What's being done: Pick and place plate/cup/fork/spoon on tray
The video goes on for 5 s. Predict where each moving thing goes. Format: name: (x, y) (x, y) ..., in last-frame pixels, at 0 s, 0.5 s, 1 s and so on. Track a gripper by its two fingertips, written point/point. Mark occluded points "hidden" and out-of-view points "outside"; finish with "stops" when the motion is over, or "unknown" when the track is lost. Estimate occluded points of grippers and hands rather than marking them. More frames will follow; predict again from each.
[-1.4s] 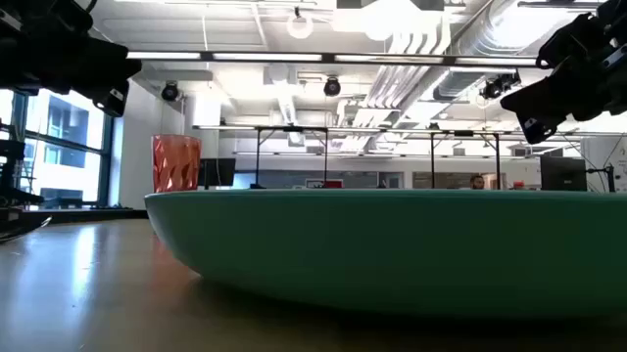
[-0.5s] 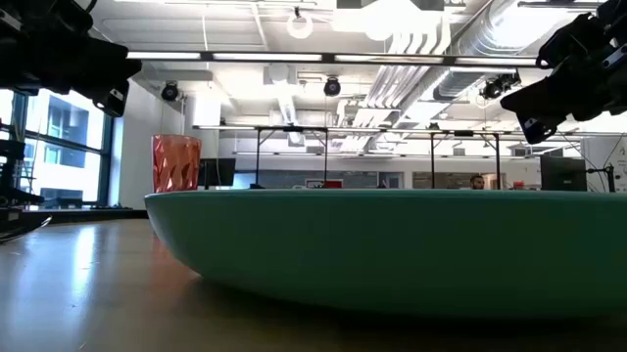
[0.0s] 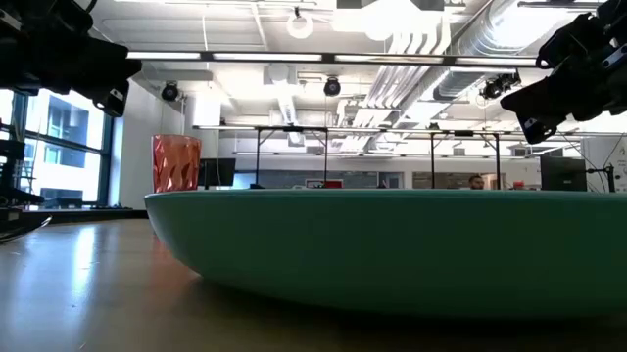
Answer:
robot's left gripper: (140, 65)/(129, 56) (140, 65)/(129, 56) (143, 66)/(133, 57) (143, 67)/(133, 56) (143, 68)/(133, 55) (148, 52)/(141, 37) (154, 61)/(147, 44) (149, 15)/outside outside outside (248, 34)/(247, 18)

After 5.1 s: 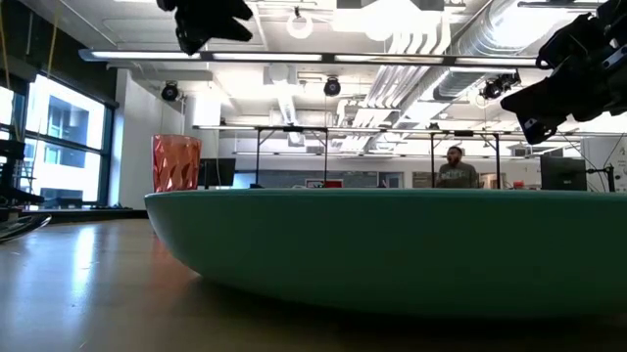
green plate: (413, 252) (413, 252) (413, 252) (413, 252) (413, 252) (406, 248) (412, 192) (423, 124) (395, 132) (360, 154) (334, 180)
robot's left gripper: (252, 42)/(252, 25) (259, 123)/(264, 109) (261, 171)/(269, 161) (265, 202)/(273, 192) (269, 212)/(277, 203) (271, 239)/(281, 230) (279, 232)/(280, 232) (310, 182)/(310, 182) (314, 139)/(314, 139) (287, 159)/(288, 159) (269, 176)/(269, 176)

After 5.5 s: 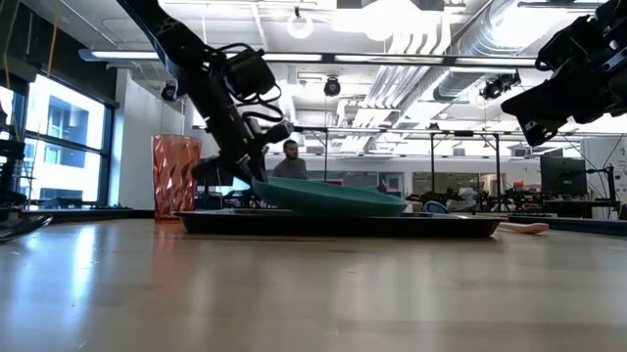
green plate: (329, 198) (328, 202) (331, 204) (333, 207) stops
robot's left gripper: (267, 192)/(267, 192) (268, 197)/(268, 197) (268, 195)/(272, 193) (261, 199)/(266, 197) (282, 169)/(287, 165) (301, 102)/(304, 96) (295, 19)/(296, 10) (286, 15)/(286, 5) (261, 44)/(262, 34) (244, 67)/(246, 59) (246, 72)/(248, 64)
robot's right gripper: (503, 111)/(503, 111) (503, 111)/(503, 111) (503, 111)/(503, 111) (503, 111)/(503, 111) (503, 111)/(503, 111) (492, 114)/(492, 114) (479, 63)/(479, 63) (493, 15)/(493, 15) (498, 3)/(498, 3) (514, 35)/(514, 35) (526, 76)/(526, 76)

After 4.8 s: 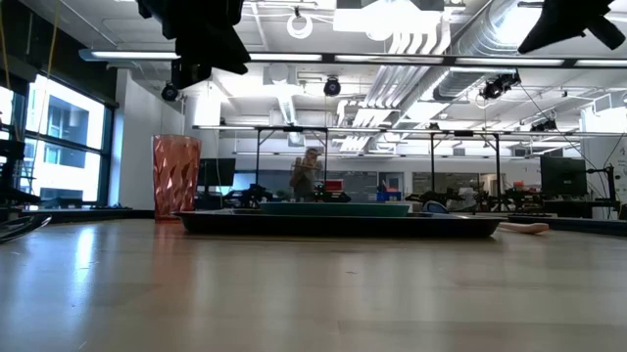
pink-handled utensil: (515, 227) (515, 227) (515, 227) (515, 227) (515, 227) (515, 227) (515, 227) (515, 227) (523, 227) (493, 179) (459, 148)
robot's left gripper: (246, 72)/(248, 64) (246, 71)/(248, 64) (246, 71)/(248, 64) (246, 71)/(247, 64) (246, 71)/(247, 64) (246, 71)/(247, 64) (246, 71)/(248, 64) (246, 71)/(248, 64) (246, 72)/(248, 64) (248, 75)/(250, 68) (251, 82)/(255, 77)
robot's right gripper: (519, 56)/(519, 56) (522, 94)/(522, 94) (515, 118)/(517, 119) (507, 132)/(520, 132) (494, 145)/(507, 145) (487, 178)/(500, 178) (501, 214)/(515, 214) (504, 230)/(518, 230) (509, 229)/(513, 229) (478, 178)/(481, 178) (444, 133)/(446, 135)

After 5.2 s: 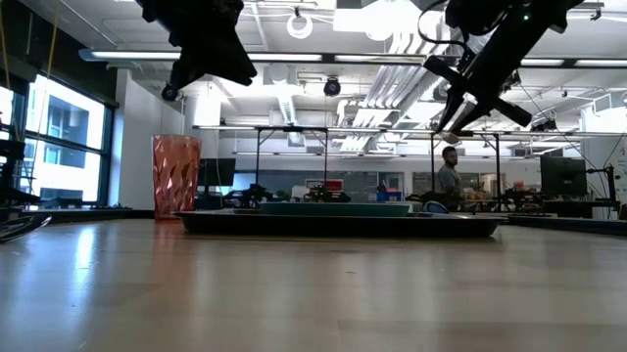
pink-handled utensil: (446, 136) (434, 162) (433, 188) (433, 219) (431, 222) hidden hidden hidden hidden hidden hidden
robot's left gripper: (251, 83)/(254, 77) (251, 83)/(254, 77) (251, 84)/(254, 78) (250, 84)/(253, 78) (250, 84)/(253, 78) (250, 84)/(253, 78) (251, 84)/(253, 78) (251, 84)/(253, 78) (251, 84)/(253, 78) (224, 81)/(227, 74) (137, 40)/(141, 30)
robot's right gripper: (439, 136)/(441, 137) (424, 161)/(426, 162) (423, 188)/(425, 189) (427, 220)/(430, 219) (423, 221)/(428, 221) (421, 220)/(430, 220) (425, 220)/(437, 219) (425, 208)/(437, 207) (441, 196)/(452, 194) (433, 149)/(445, 150) (431, 136)/(443, 138)

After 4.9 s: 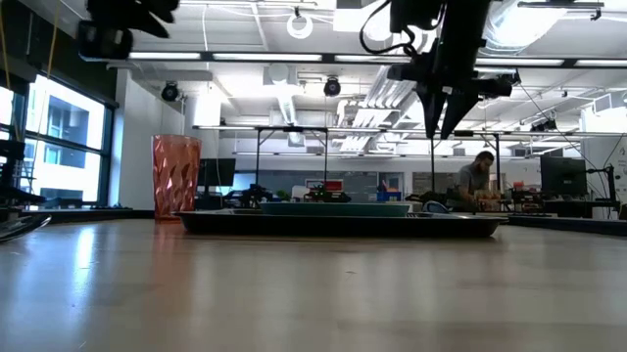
yellow-handled metal utensil: (16, 231) (16, 231) (16, 231) (16, 231) (16, 231) (16, 231) (16, 231) (17, 231) (18, 231) (25, 224) (114, 165)
robot's left gripper: (164, 36)/(167, 26) (30, 58)/(38, 50) outside outside outside outside outside outside outside outside (117, 174)/(126, 169)
robot's right gripper: (432, 137)/(443, 138) (432, 136)/(443, 138) (432, 137)/(442, 138) (431, 137)/(441, 138) (427, 136)/(437, 137) (428, 136)/(436, 137) (424, 135)/(432, 136) (424, 135)/(432, 136) (421, 134)/(429, 136) (421, 134)/(428, 136) (420, 128)/(428, 131)

